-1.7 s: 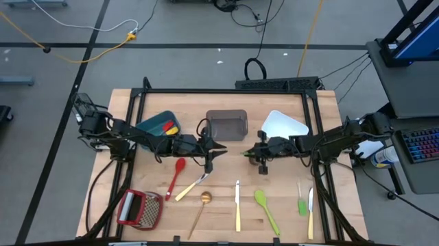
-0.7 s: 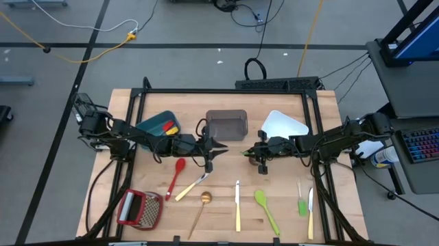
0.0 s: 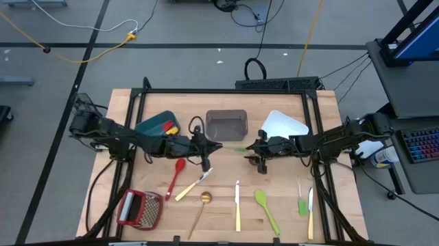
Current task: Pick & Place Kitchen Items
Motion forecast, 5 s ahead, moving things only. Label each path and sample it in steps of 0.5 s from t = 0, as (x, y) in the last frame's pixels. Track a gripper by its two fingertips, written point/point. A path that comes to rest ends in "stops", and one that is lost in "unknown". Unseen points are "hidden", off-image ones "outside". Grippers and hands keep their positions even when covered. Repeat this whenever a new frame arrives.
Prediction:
green silicone brush: (228, 148) (196, 132) (173, 128) (160, 126) (158, 130) (163, 138) stops
robot's left gripper: (222, 145)/(222, 145) (189, 130)/(190, 130) (168, 128)/(168, 128) (155, 124)/(155, 124) (153, 128)/(154, 128) (155, 131)/(157, 132) (150, 127)/(153, 128) (170, 127)/(173, 129) (181, 128)/(183, 131) (185, 131)/(187, 134) (187, 134)/(189, 137)
robot's right gripper: (244, 156)/(244, 149) (244, 157)/(244, 149) (245, 157)/(245, 150) (244, 157)/(245, 149) (244, 156)/(245, 149) (244, 156)/(245, 149) (243, 156)/(244, 149) (244, 176)/(242, 169) (273, 195)/(274, 188) (297, 204)/(302, 200) (301, 208)/(308, 205)

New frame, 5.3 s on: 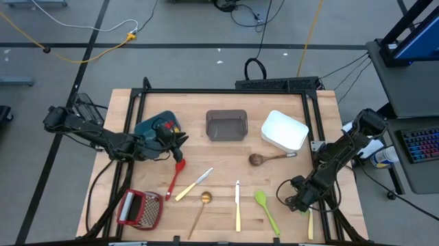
green silicone brush: (302, 199) (300, 189) (289, 169) hidden (256, 155) (255, 153) (254, 150) (253, 147) (252, 145) (250, 144) (244, 141)
robot's left gripper: (187, 134)/(189, 137) (186, 134)/(188, 137) (192, 138)/(194, 142) (211, 149)/(212, 154) (232, 148)/(232, 153) (241, 146)/(241, 150) (242, 142)/(242, 147) (242, 137)/(242, 141) (242, 131)/(242, 136) (242, 132)/(242, 136) (242, 135)/(242, 135)
robot's right gripper: (301, 201)/(307, 198) (299, 189)/(300, 187) (276, 179)/(277, 177) (246, 161)/(246, 159) (241, 155)/(241, 153) (241, 153)/(241, 152) (240, 149)/(240, 147) (239, 146)/(240, 144) (239, 144)/(239, 143) stops

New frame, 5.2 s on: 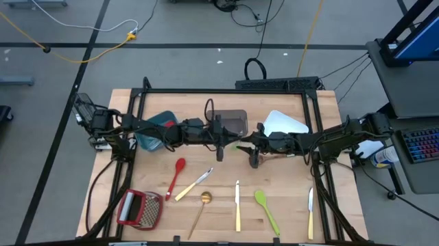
green silicone brush: (241, 140) hidden hidden (163, 132) (162, 133) stops
robot's left gripper: (241, 138)/(241, 138) (213, 134)/(214, 134) (178, 123)/(178, 123) (168, 122)/(168, 123) (167, 122)/(169, 124) (173, 122)/(177, 126) (183, 129)/(187, 133) (189, 136)/(193, 141) stops
robot's right gripper: (237, 145)/(238, 140) (239, 148)/(241, 141) (239, 147)/(241, 141) (238, 147)/(240, 140) (238, 147)/(240, 140) (238, 148)/(240, 141) (244, 157)/(245, 150) (260, 161)/(260, 154) (265, 162)/(265, 155) (270, 160)/(272, 153) (270, 159)/(271, 158)

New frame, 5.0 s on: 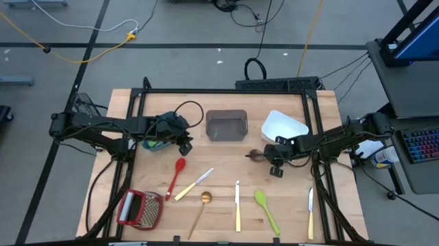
dark wooden spoon: (272, 156) (273, 156) (283, 138) (286, 131) stops
robot's left gripper: (190, 134)/(193, 138) (190, 134)/(193, 138) (191, 133)/(194, 138) (191, 133)/(194, 138) (191, 133)/(194, 138) (191, 133)/(194, 138) (197, 139)/(200, 144) (203, 162)/(205, 168) (201, 172)/(204, 178) (178, 167)/(183, 171) (176, 172)/(181, 175)
robot's right gripper: (270, 159)/(271, 158) (265, 163)/(265, 162) (288, 135)/(288, 134) (288, 134)/(288, 132) (286, 133)/(286, 131) (286, 130)/(286, 127) (285, 131)/(287, 124) (272, 130)/(274, 123) (244, 144)/(244, 137) (246, 151)/(246, 143) (245, 151)/(245, 143)

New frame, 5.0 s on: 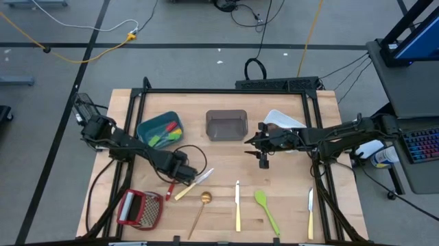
red spoon: (176, 178) (189, 168) (211, 153) (224, 142) (223, 141) (220, 148) (225, 146) (230, 147) (233, 153) stops
robot's left gripper: (176, 172)/(181, 175) (187, 168)/(188, 169) (222, 149)/(222, 150) (231, 133)/(232, 134) (231, 132)/(232, 133) (229, 141)/(229, 142) (230, 143)/(230, 144) (231, 138)/(231, 138) (229, 154)/(230, 159) (225, 154)/(227, 162) (226, 158)/(227, 159)
robot's right gripper: (245, 151)/(245, 143) (244, 151)/(244, 143) (241, 153)/(241, 146) (225, 148)/(227, 140) (224, 142)/(225, 139) (226, 147)/(226, 145) (239, 148)/(239, 147) (240, 148)/(240, 146) (241, 154)/(242, 144) stops

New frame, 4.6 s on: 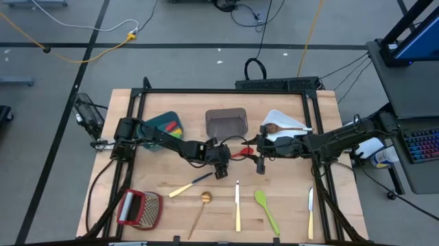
red spoon: (234, 155) (234, 154) (238, 143) (248, 141) (251, 143) stops
robot's left gripper: (224, 155)/(227, 162) (226, 157)/(227, 159) (230, 150)/(230, 152) (237, 142)/(238, 144) (244, 147)/(245, 149) stops
robot's right gripper: (241, 153)/(242, 144) (243, 155)/(244, 146) (248, 153)/(249, 145) (253, 154)/(254, 146) (244, 150)/(246, 142) (245, 153)/(246, 145) (246, 152)/(247, 144) (246, 150)/(246, 145) stops

